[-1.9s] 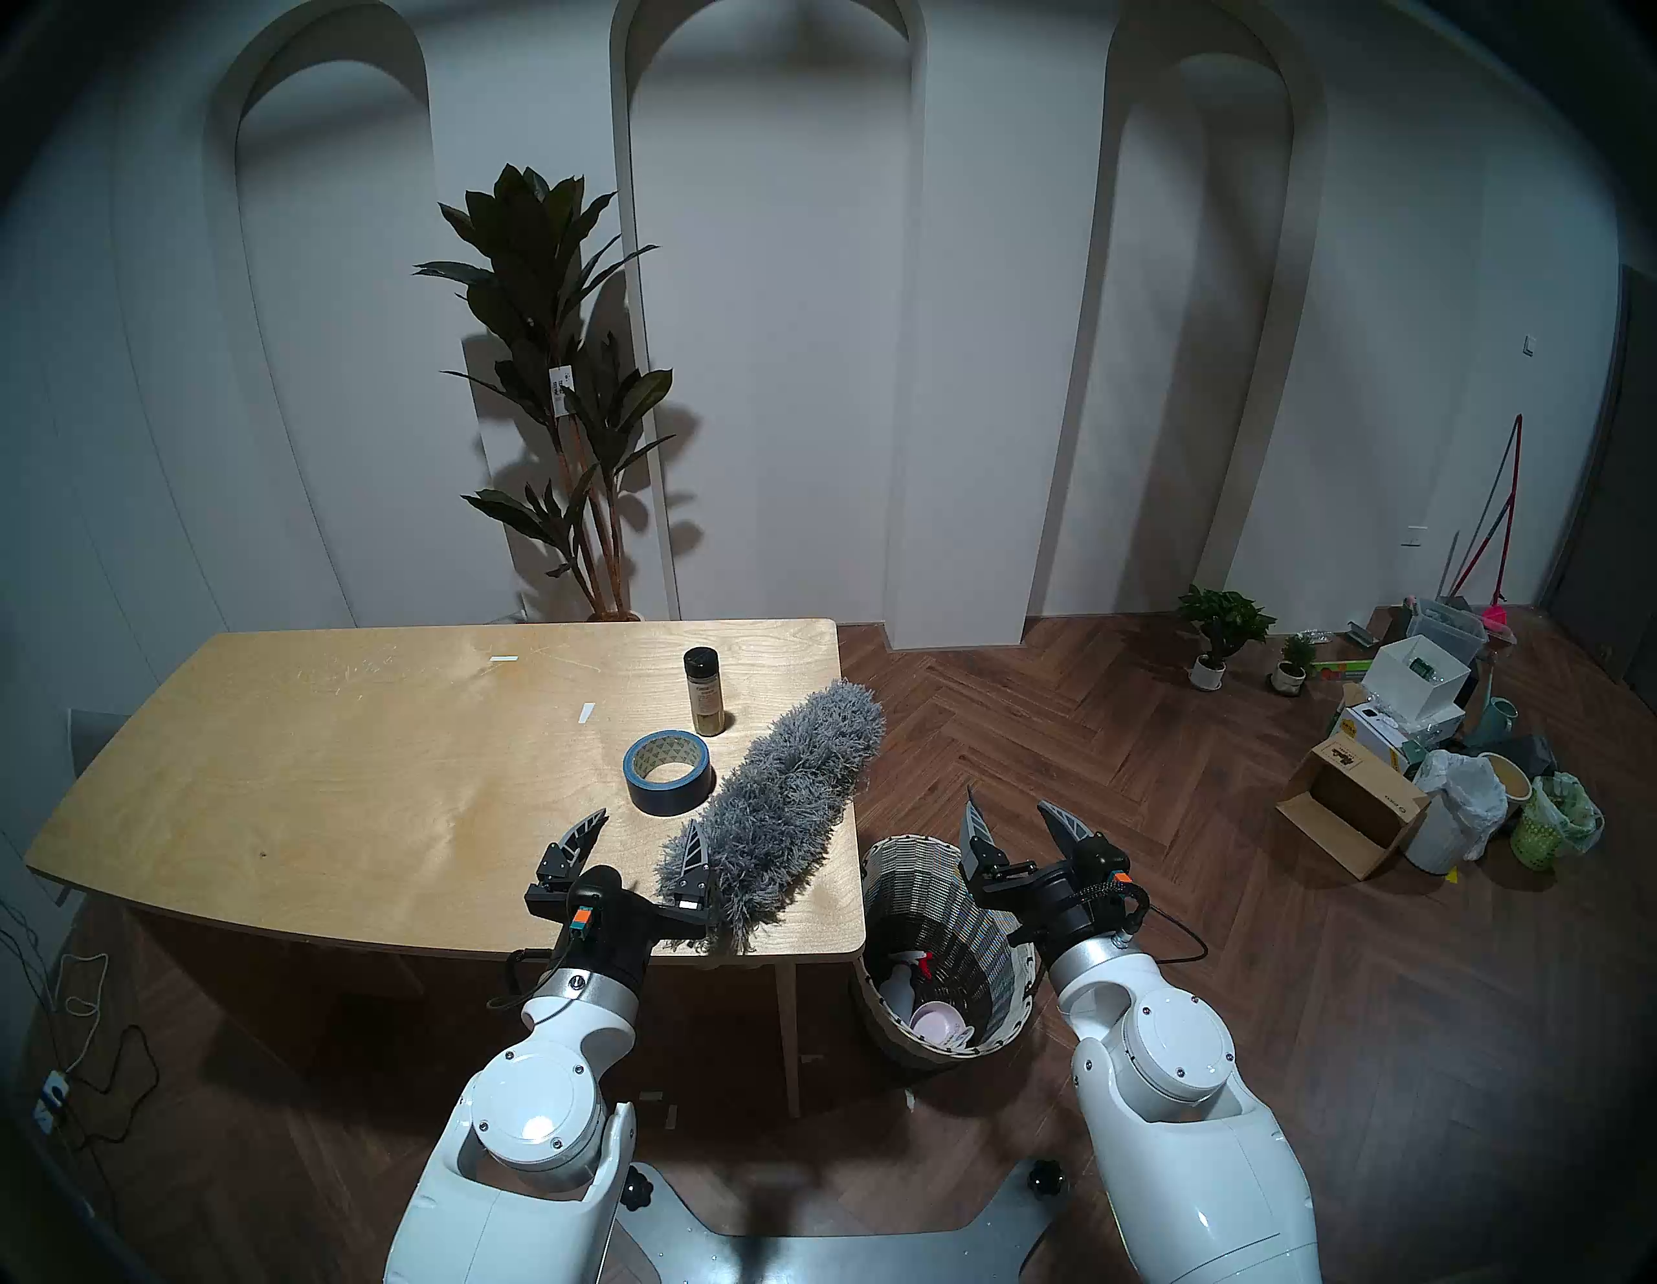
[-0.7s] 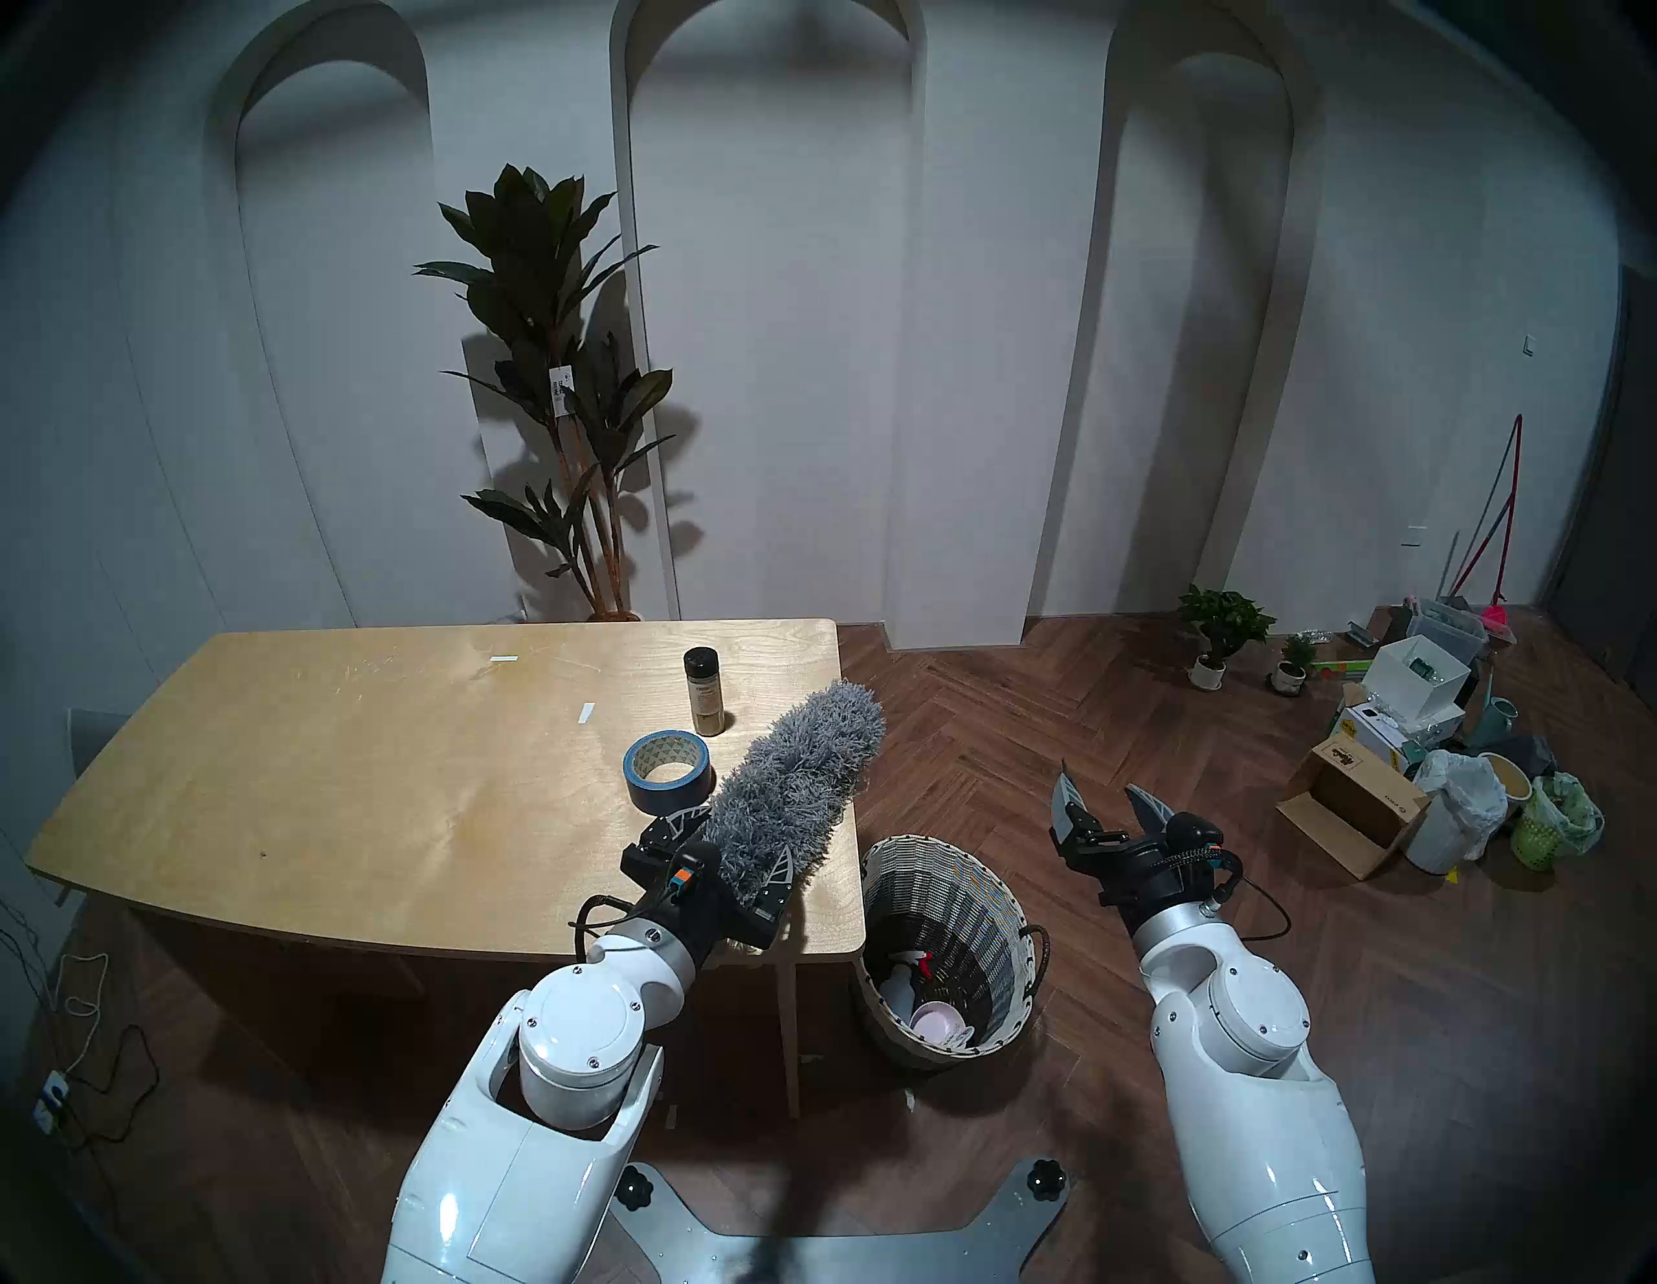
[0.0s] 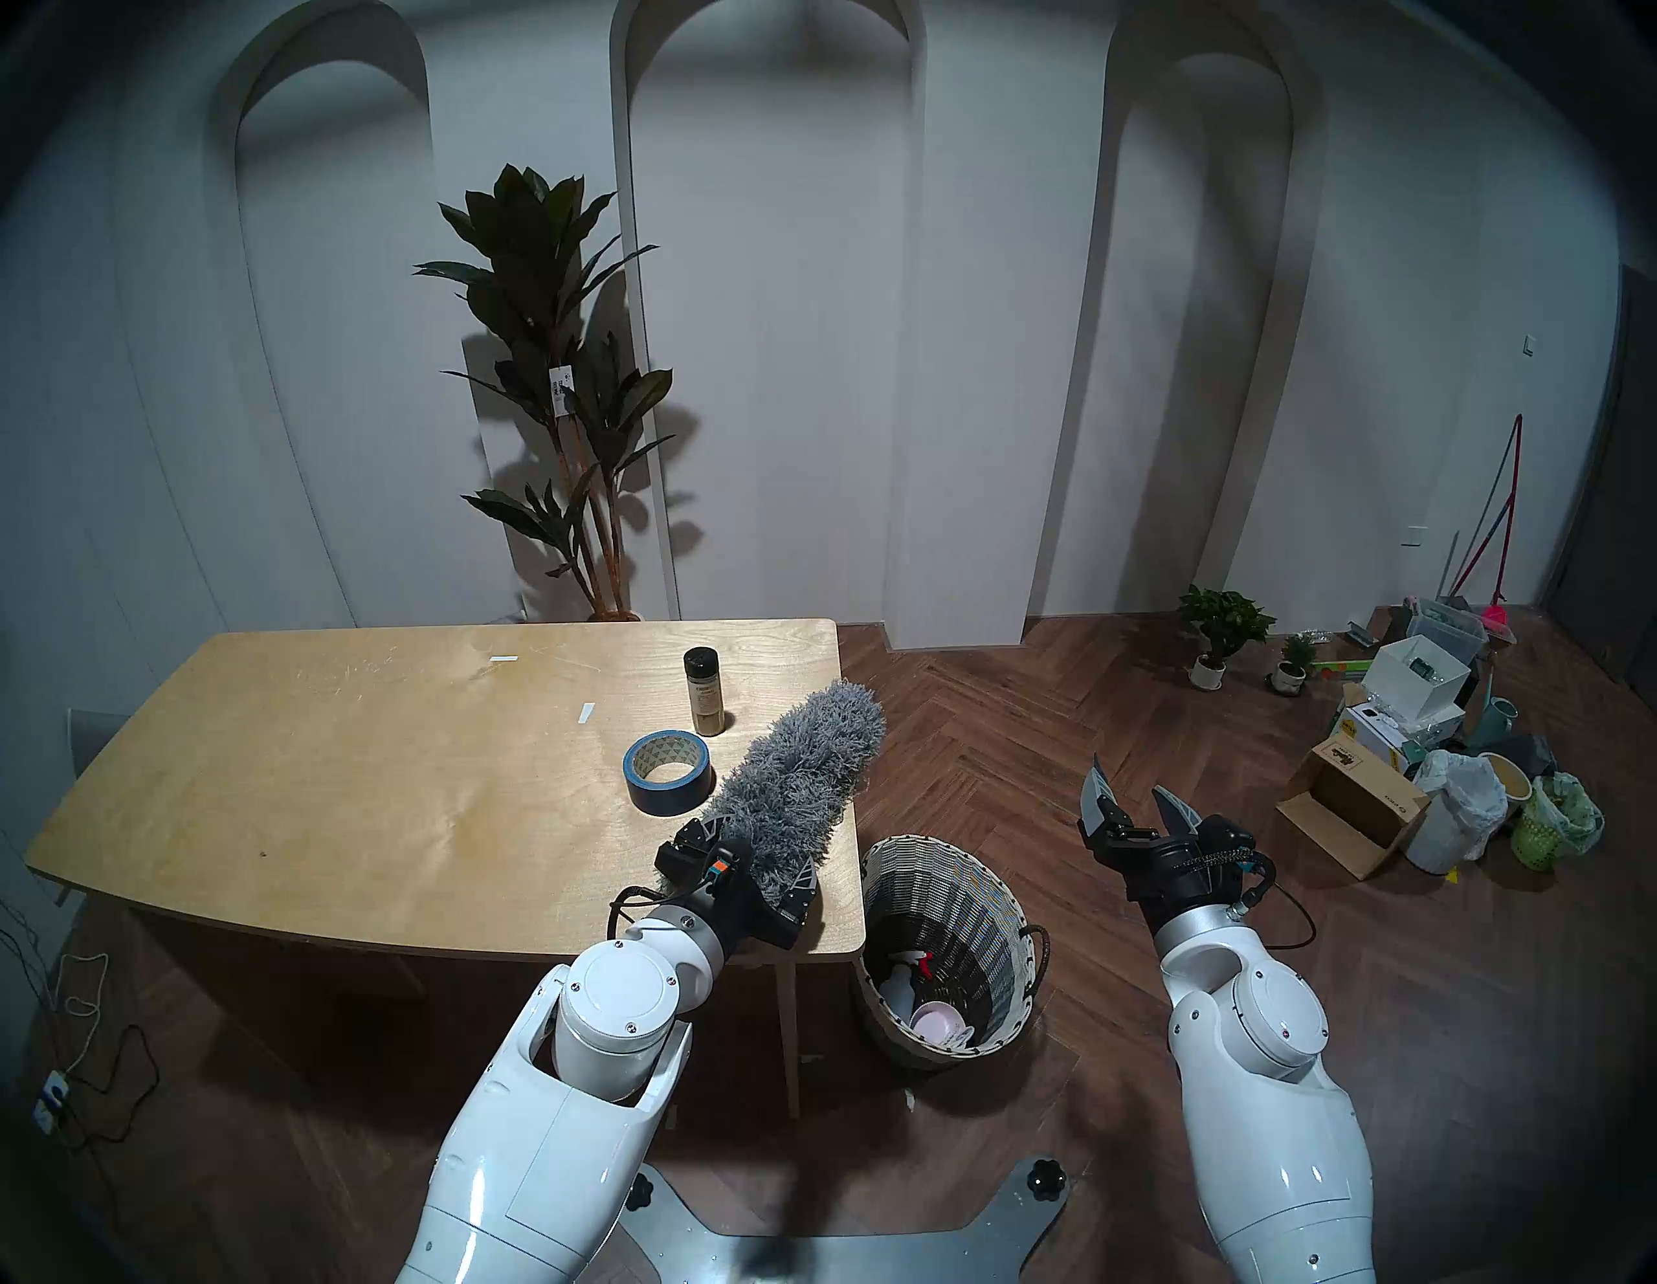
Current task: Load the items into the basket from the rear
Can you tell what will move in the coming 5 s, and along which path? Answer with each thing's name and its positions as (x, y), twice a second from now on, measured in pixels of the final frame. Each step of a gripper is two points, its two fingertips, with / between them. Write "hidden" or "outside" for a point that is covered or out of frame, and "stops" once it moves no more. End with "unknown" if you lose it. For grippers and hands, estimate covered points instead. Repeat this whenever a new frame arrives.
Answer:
gray fluffy duster: (774, 813) (783, 805) (817, 799) (866, 795) (909, 795) (953, 795) (959, 790) (945, 810) (945, 831) (931, 872) (917, 912)
robot's left gripper: (738, 822)/(803, 861) (782, 831)/(785, 833) (811, 822)/(813, 824) (856, 776)/(858, 778) (891, 740)/(893, 742) (947, 763)/(949, 765) (968, 753)/(970, 755) (943, 774)/(945, 775) (942, 791)/(944, 792) (915, 782)/(961, 815) (915, 704)/(968, 740)
robot's right gripper: (1143, 783)/(1083, 768) (1153, 786)/(1093, 768) (1162, 785)/(1103, 766) (1171, 786)/(1111, 765) (1189, 790)/(1131, 767) (1219, 797)/(1162, 772) (1258, 808)/(1202, 778) (1308, 820)/(1254, 785) (1333, 823)/(1280, 785) (1340, 818)/(1288, 781) (1311, 790)/(1258, 757)

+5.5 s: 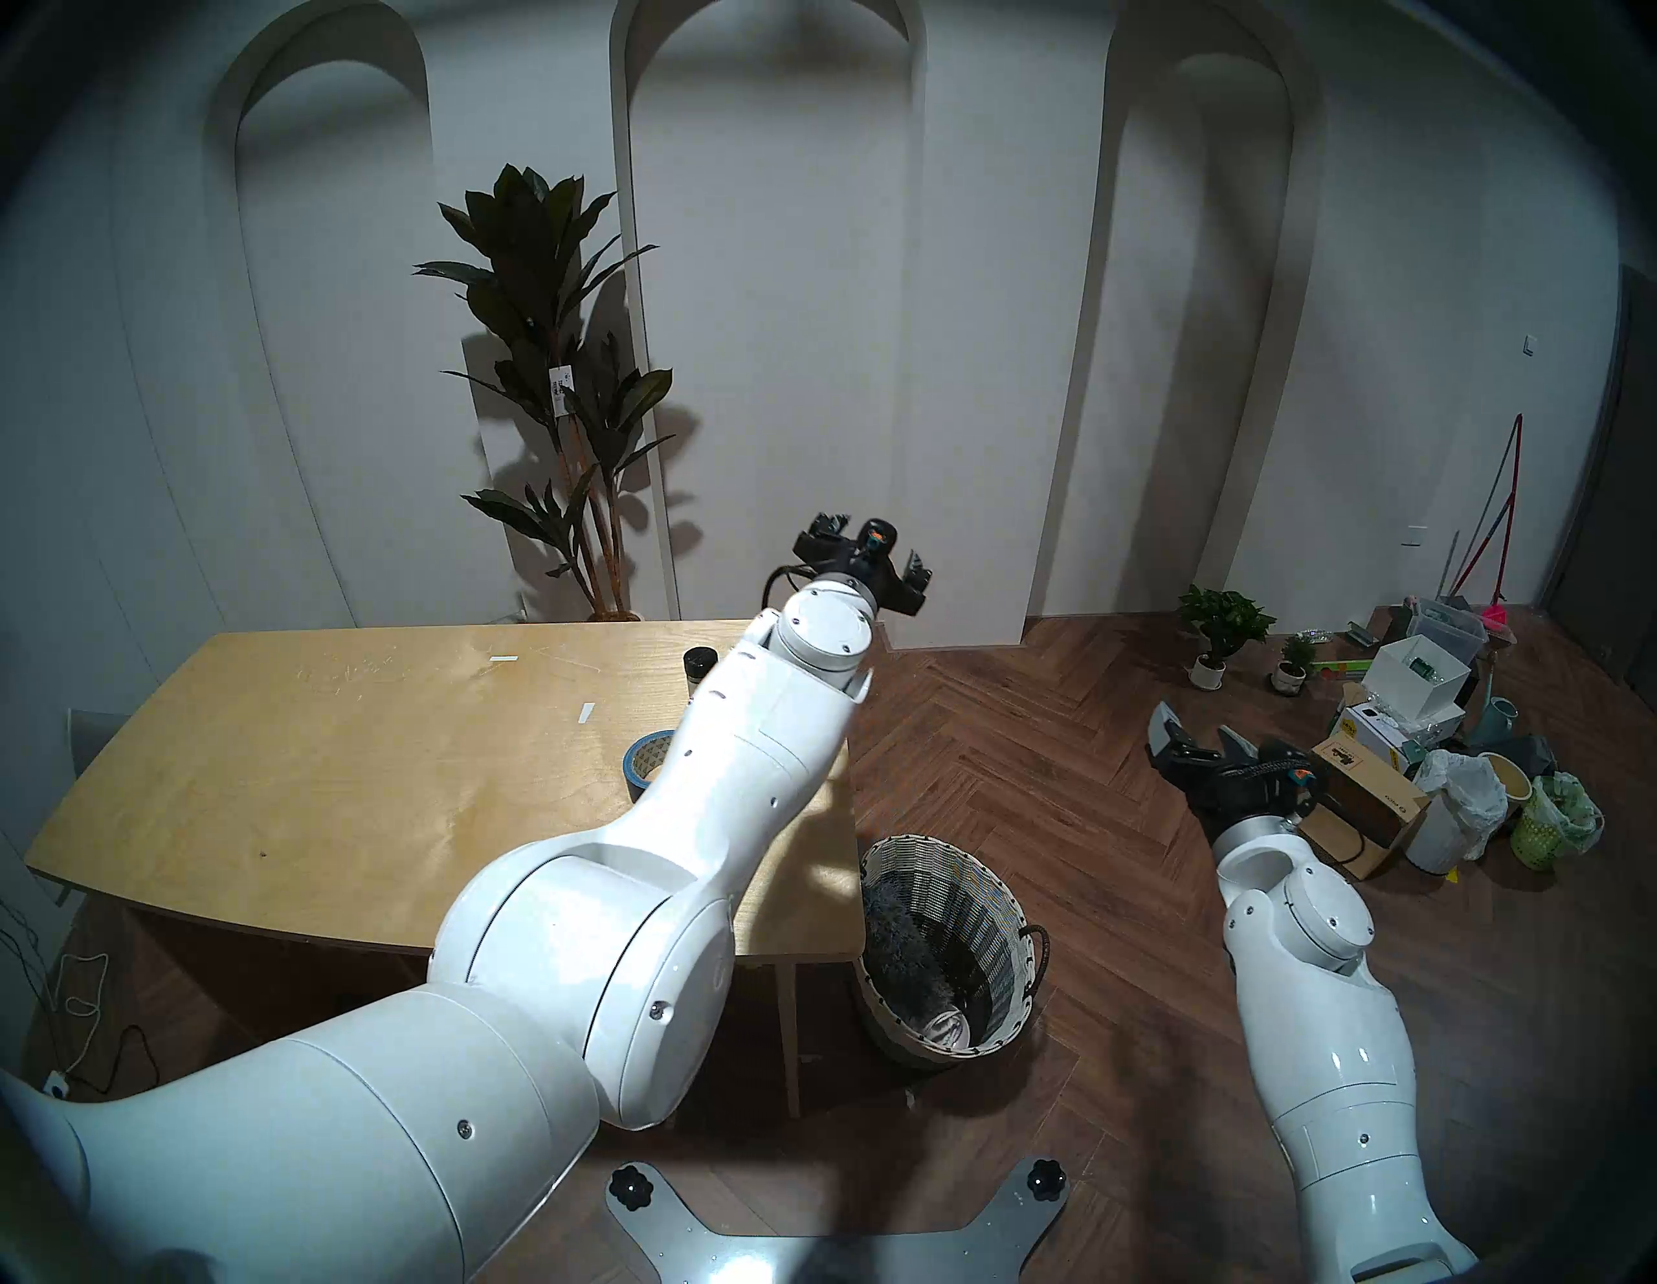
robot's left gripper: (857, 528)/(916, 560) (685, 446)/(750, 471) (541, 505)/(609, 524) (451, 563)/(521, 580) (388, 600)/(460, 614) (350, 624)/(425, 637) (332, 633)/(409, 645) (324, 638)/(403, 649) (320, 622)/(403, 635) (333, 590)/(424, 605) (321, 590)/(417, 610)
robot's right gripper: (1221, 725)/(1164, 703) (1051, 690)/(993, 680) (875, 685)/(811, 688) (783, 711)/(715, 721) (741, 716)/(672, 730) (730, 714)/(662, 729) (731, 709)/(664, 725) (734, 693)/(667, 709) (726, 712)/(660, 730) (726, 703)/(659, 712) (738, 731)/(670, 734)

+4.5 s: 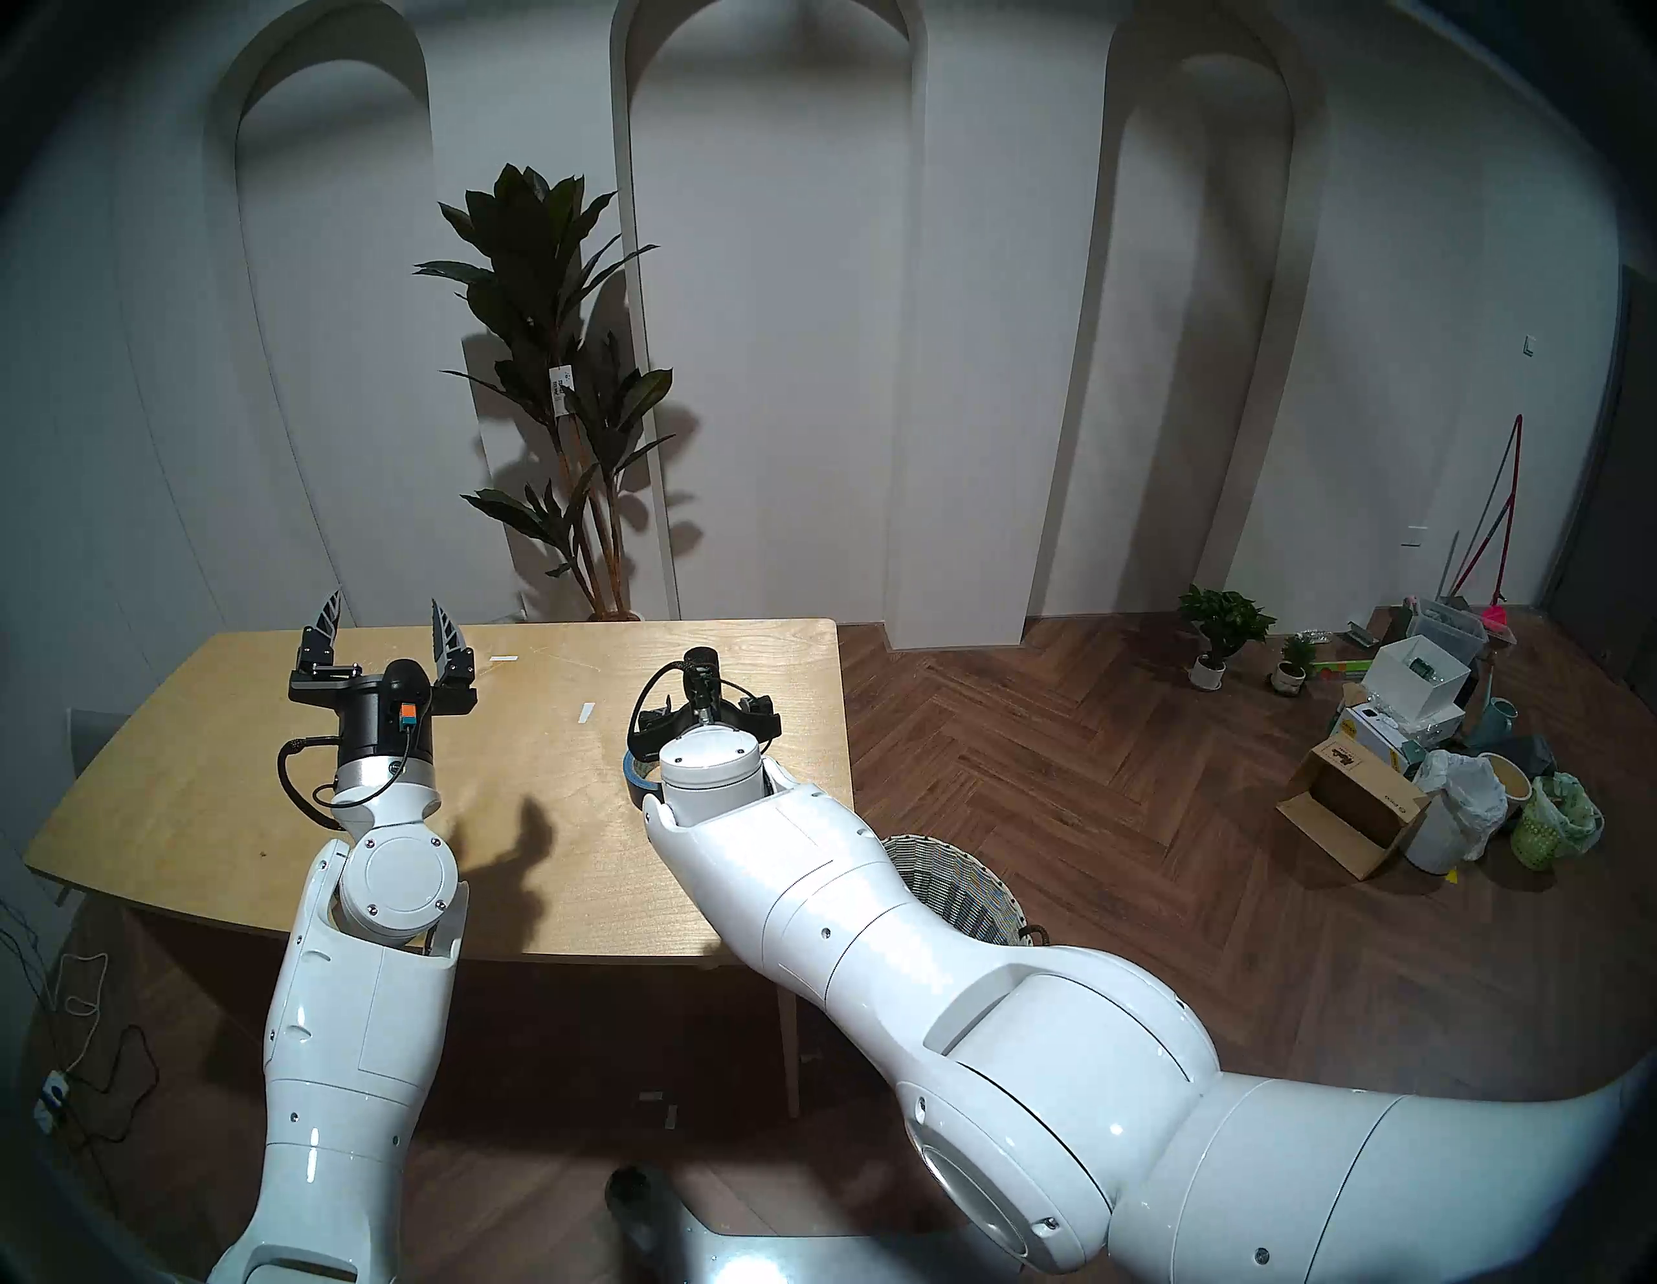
robot's left gripper: (333, 590)/(424, 605) (321, 590)/(417, 610) (327, 608)/(423, 633) (336, 629)/(432, 657) (346, 644)/(440, 674) (370, 657)/(460, 688) (374, 669)/(463, 700) (367, 679)/(455, 709) (359, 685)/(447, 714) (377, 680)/(464, 710) (426, 649)/(511, 684)
robot's right gripper: (726, 703)/(659, 712) (738, 731)/(670, 734) (723, 776)/(655, 775) (718, 791)/(650, 782) (725, 767)/(659, 747) (739, 785)/(676, 761) (735, 793)/(672, 768) (730, 795)/(667, 770) (703, 781)/(680, 772) (698, 771)/(693, 769) (714, 770)/(711, 767)

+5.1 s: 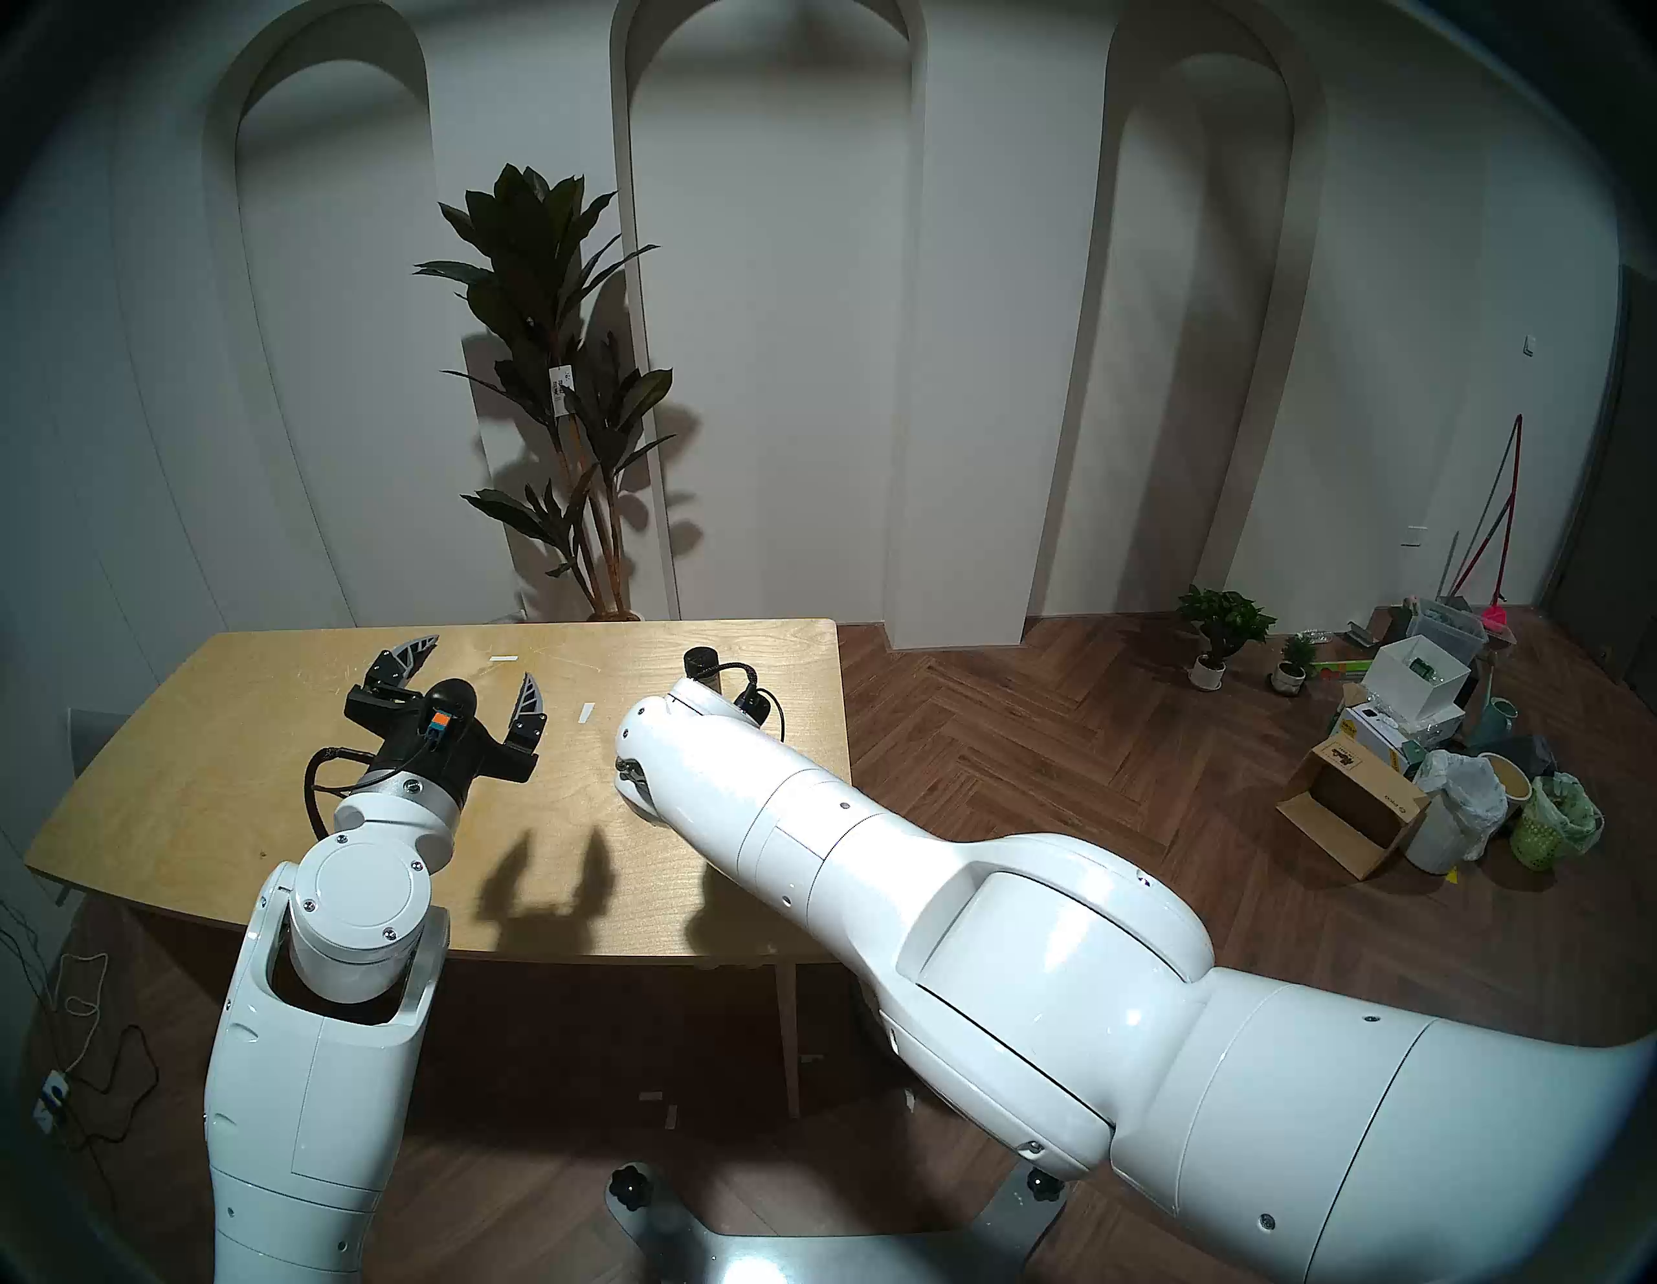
blue tape roll: hidden hidden hidden (911, 709) (926, 728) (940, 747) (953, 923) (951, 1018) stops
robot's left gripper: (432, 644)/(517, 679) (464, 626)/(549, 664) (508, 615)/(589, 655) (539, 614)/(617, 654) (559, 613)/(636, 652) (565, 614)/(641, 653) (581, 615)/(656, 654) (591, 630)/(663, 660) (618, 643)/(686, 665) (655, 656)/(721, 672) (655, 661)/(717, 671)
robot's right gripper: (721, 775)/(717, 772) (765, 745)/(762, 743) (873, 715)/(871, 713) (924, 715)/(922, 714) (949, 742)/(947, 740) (959, 754)/(956, 753) (1001, 771)/(947, 743) (1040, 744)/(987, 716) (1134, 682)/(1076, 661) (1223, 676)/(1160, 658) (1233, 669)/(1168, 655)

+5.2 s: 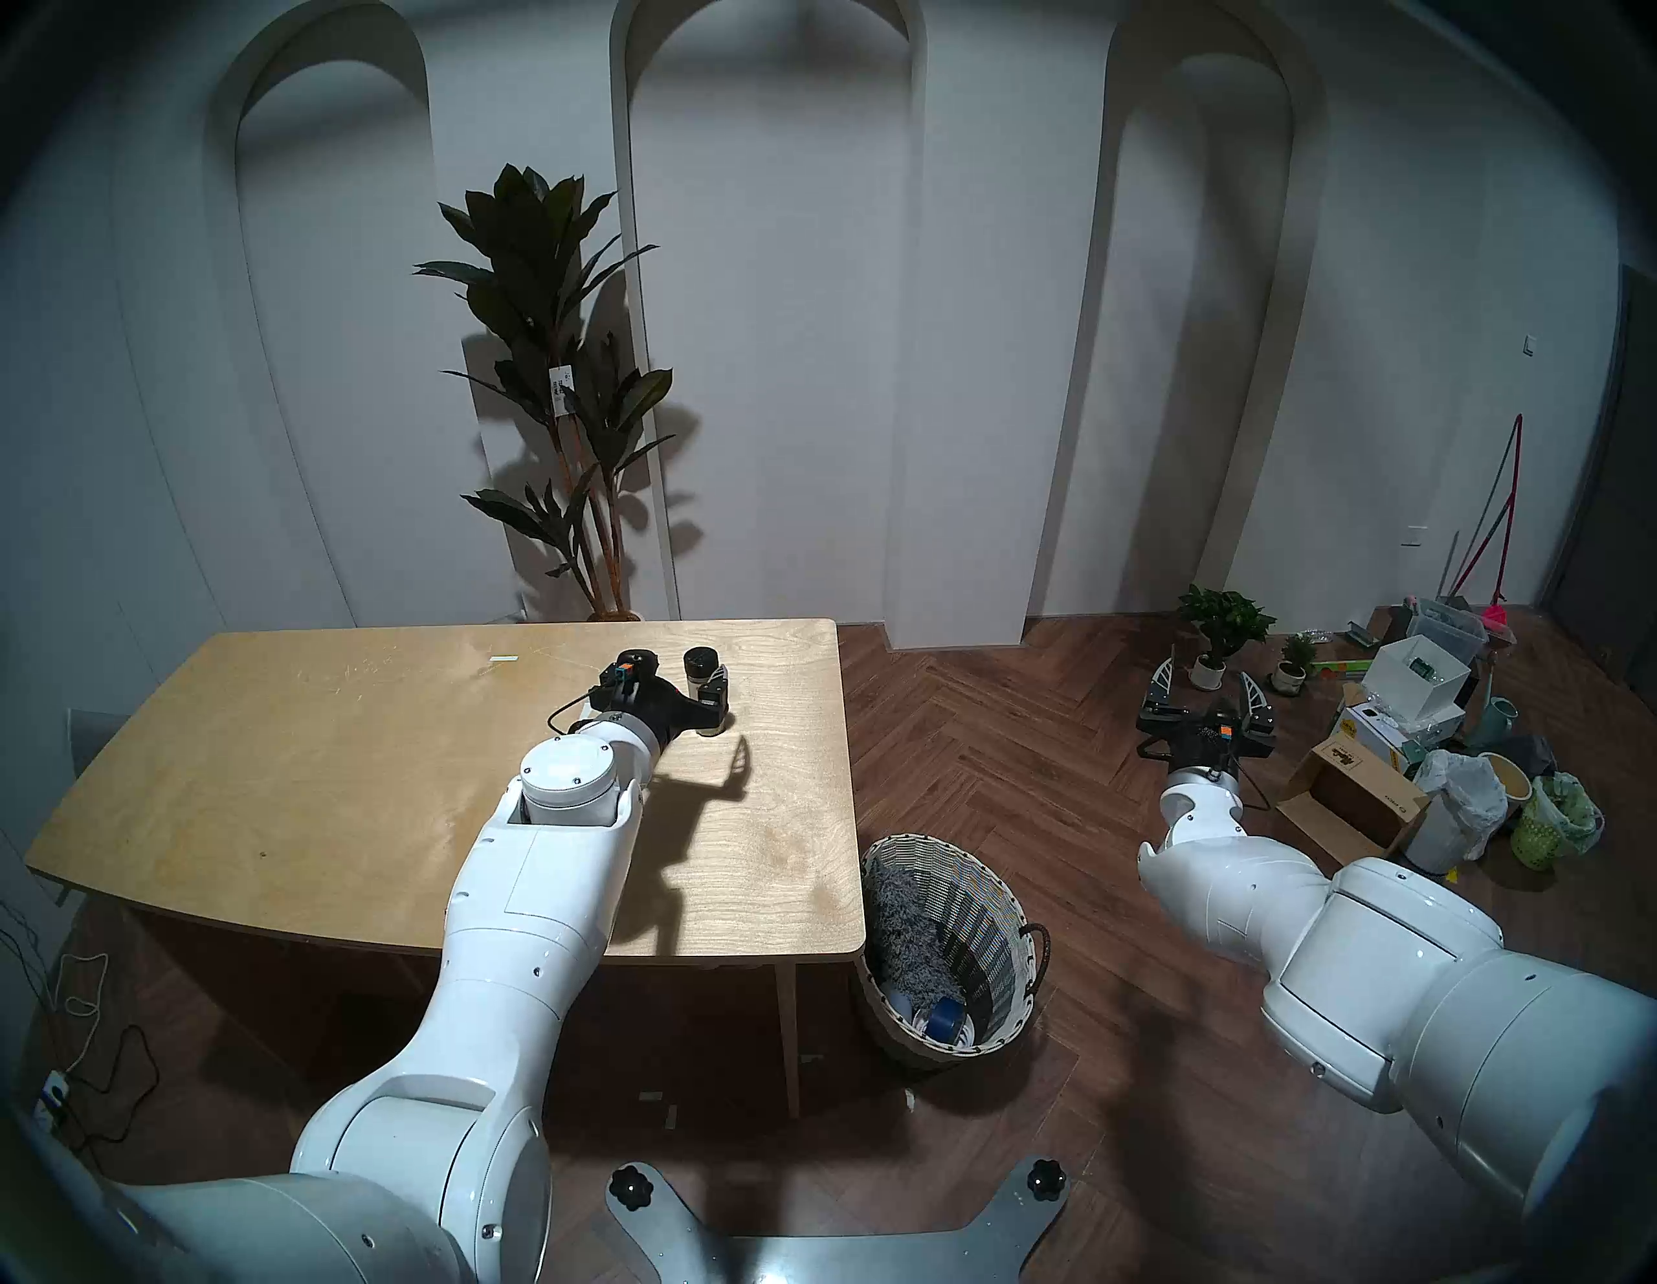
spice bottle with black cap: (704, 691) (704, 691) (710, 691) (722, 691) (730, 688) (755, 666) (816, 640) (869, 645) (885, 701) (880, 905) (898, 995)
robot's left gripper: (651, 659)/(713, 668) (658, 657)/(718, 664) (689, 665)/(748, 674) (702, 672)/(759, 681) (718, 675)/(738, 678) (731, 652)/(750, 656) (807, 616)/(827, 620) (864, 625)/(883, 630) (883, 638)/(903, 643) (878, 628)/(939, 646) (911, 611)/(971, 637)
robot's right gripper: (1228, 668)/(1162, 655) (1219, 662)/(1153, 651) (1232, 656)/(1166, 645) (1257, 655)/(1190, 643) (1275, 656)/(1208, 643) (1276, 657)/(1210, 644) (1286, 685)/(1220, 669) (1306, 705)/(1240, 688) (1308, 709)/(1242, 692) (1306, 699)/(1240, 683) (1299, 685)/(1232, 669)

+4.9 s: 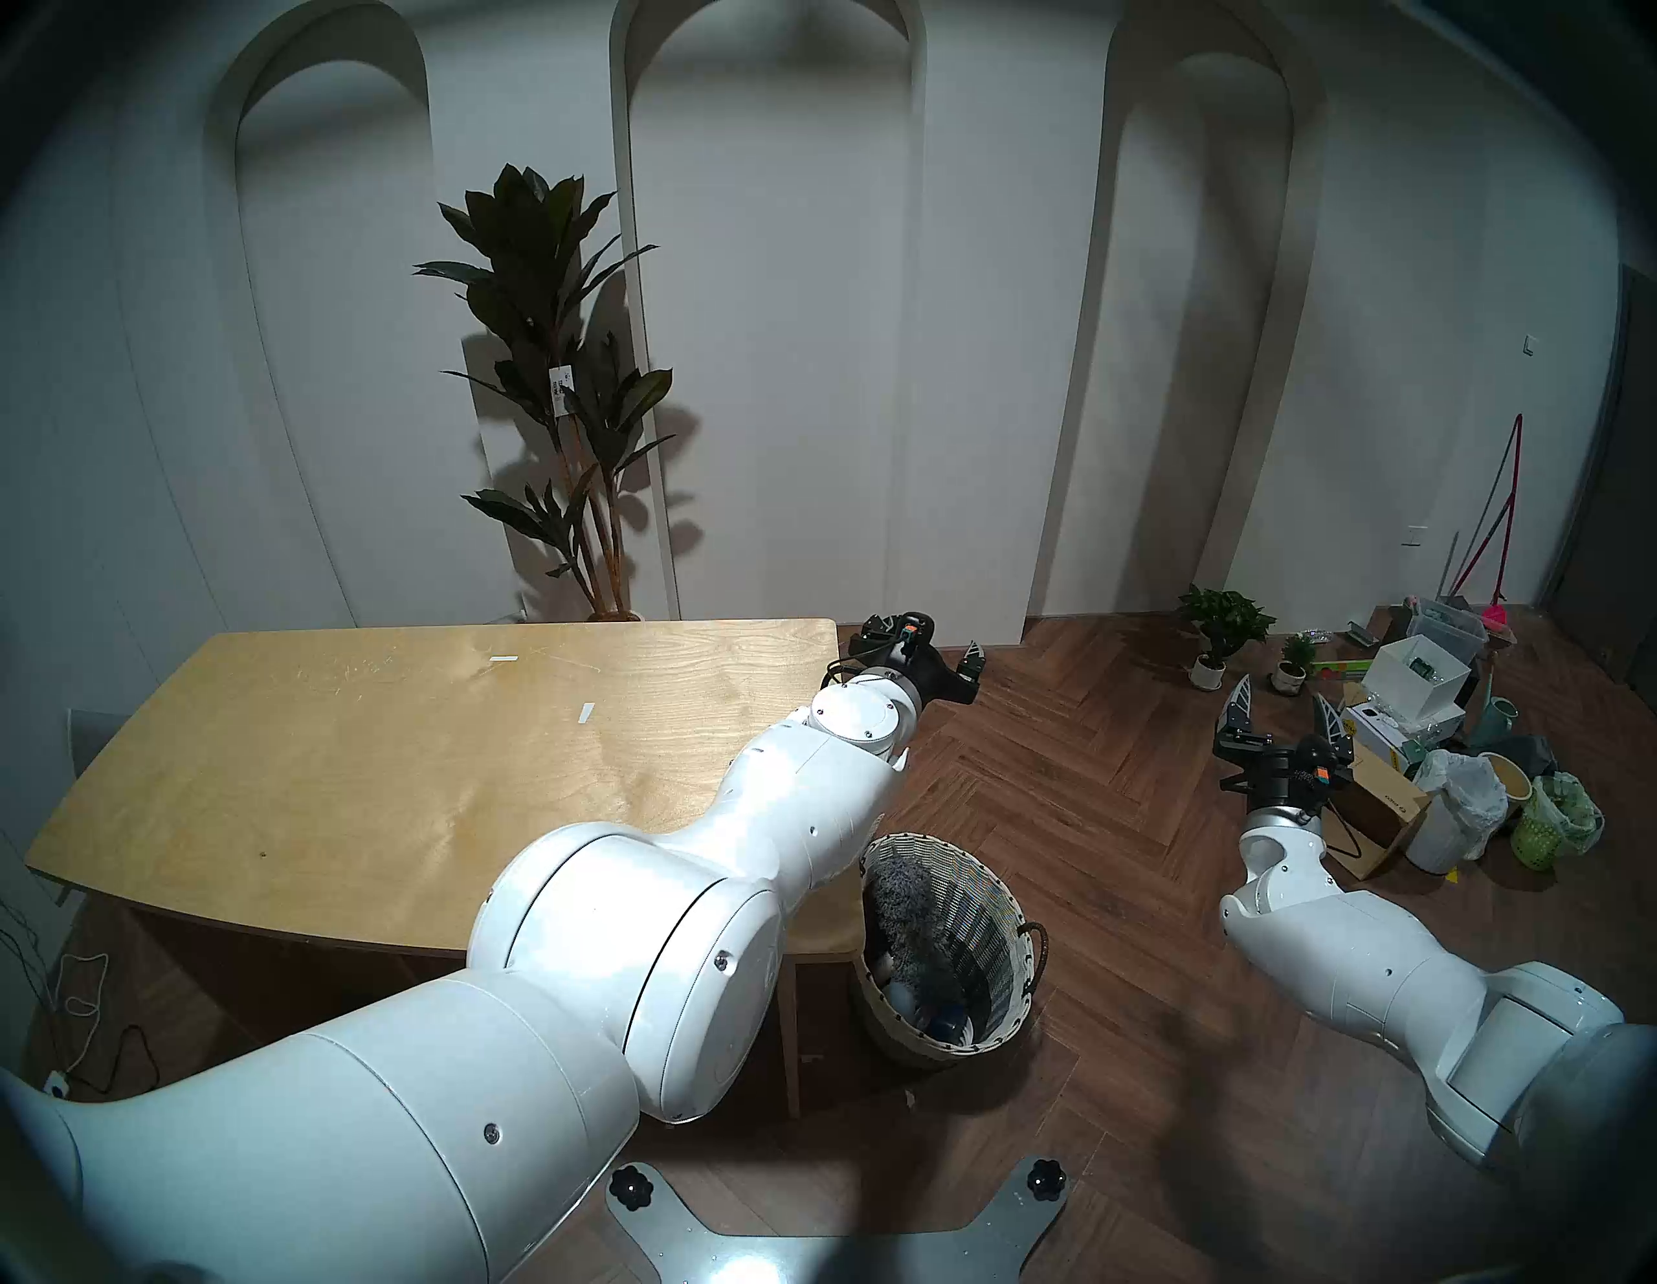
robot's left gripper: (904, 618)/(965, 640) (866, 566)/(924, 596) (722, 547)/(783, 568) (697, 579)/(758, 599) (657, 550)/(721, 569) (577, 544)/(644, 556) (554, 562)/(623, 571) (559, 555)/(630, 562) (567, 562)/(638, 567) (568, 600)/(637, 603) (588, 617)/(656, 619)
robot's right gripper: (1305, 690)/(1239, 672) (1219, 664)/(1154, 655) (1126, 631)/(1062, 626) (1053, 610)/(988, 604) (989, 612)/(924, 607) (953, 596)/(886, 593) (938, 606)/(872, 605) (927, 613)/(860, 613) (922, 618)/(855, 618) (931, 619)/(863, 617) (936, 622)/(869, 624)

